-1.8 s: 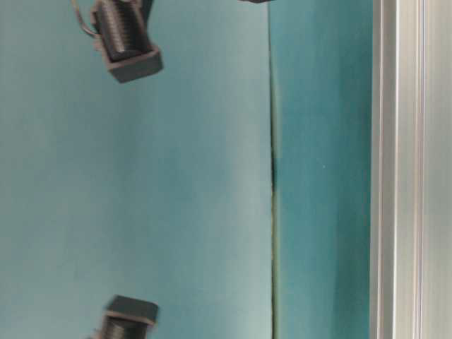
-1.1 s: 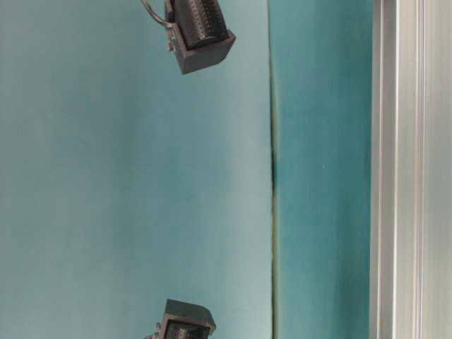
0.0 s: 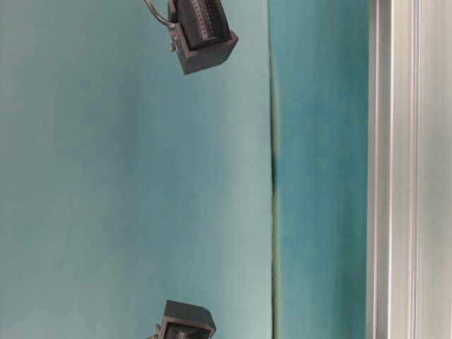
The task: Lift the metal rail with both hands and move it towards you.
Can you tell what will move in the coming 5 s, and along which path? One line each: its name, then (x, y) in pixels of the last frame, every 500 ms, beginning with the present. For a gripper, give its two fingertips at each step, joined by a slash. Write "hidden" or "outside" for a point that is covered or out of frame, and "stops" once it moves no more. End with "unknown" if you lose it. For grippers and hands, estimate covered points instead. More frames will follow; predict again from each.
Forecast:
silver metal rail: (411, 169) (390, 168) (226, 168) (62, 168) hidden hidden hidden hidden (256, 174) (347, 170) (377, 173)

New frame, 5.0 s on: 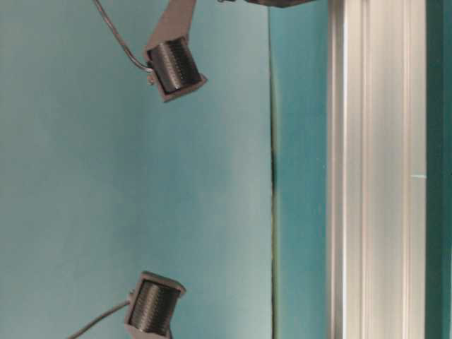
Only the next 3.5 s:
silver metal rail: (376, 173) (394, 172) (399, 170) (403, 169) (403, 169) (403, 170) (399, 168) (397, 167)
right gripper: outside outside outside outside outside outside (378, 8)/(403, 0) (329, 24)/(355, 8)

